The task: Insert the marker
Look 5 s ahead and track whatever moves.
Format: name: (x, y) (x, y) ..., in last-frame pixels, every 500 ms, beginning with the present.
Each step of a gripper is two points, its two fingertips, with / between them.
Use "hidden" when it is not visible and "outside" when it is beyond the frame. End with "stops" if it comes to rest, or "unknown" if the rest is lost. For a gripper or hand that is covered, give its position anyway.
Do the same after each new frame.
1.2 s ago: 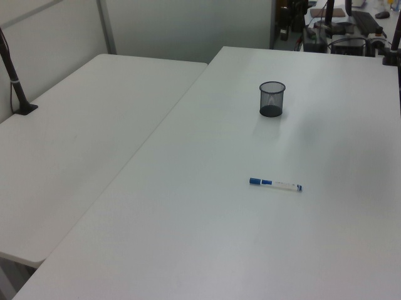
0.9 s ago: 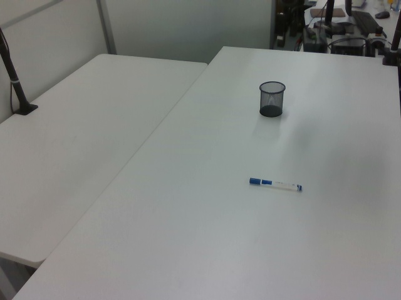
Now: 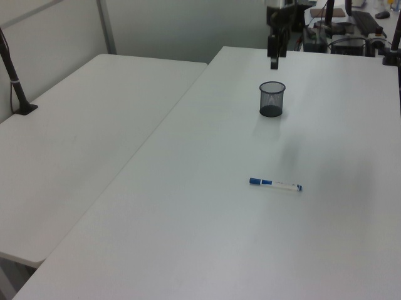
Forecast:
blue and white marker: (276, 184) (276, 184) (276, 184) (276, 184) (276, 184) (275, 181) (262, 128) (253, 77) (257, 65) (264, 75) (269, 90)
gripper: (283, 57)/(275, 68) (267, 116)/(264, 128) (261, 156)/(259, 169) (261, 172)/(259, 182) (260, 179)/(259, 186) (260, 181)/(259, 185) (247, 131)/(246, 134) (242, 60)/(239, 62) (250, 52)/(247, 54) (259, 66)/(256, 68) (262, 68)/(256, 72)

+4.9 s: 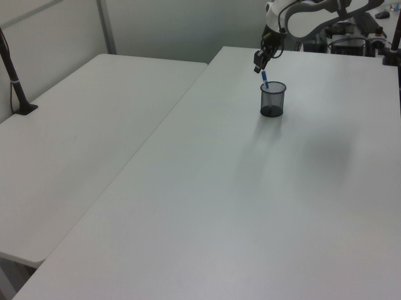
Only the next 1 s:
blue and white marker: (268, 89) (276, 97) (275, 97)
gripper: (261, 69)/(257, 72) (269, 59)/(259, 66) (301, 45)/(290, 54)

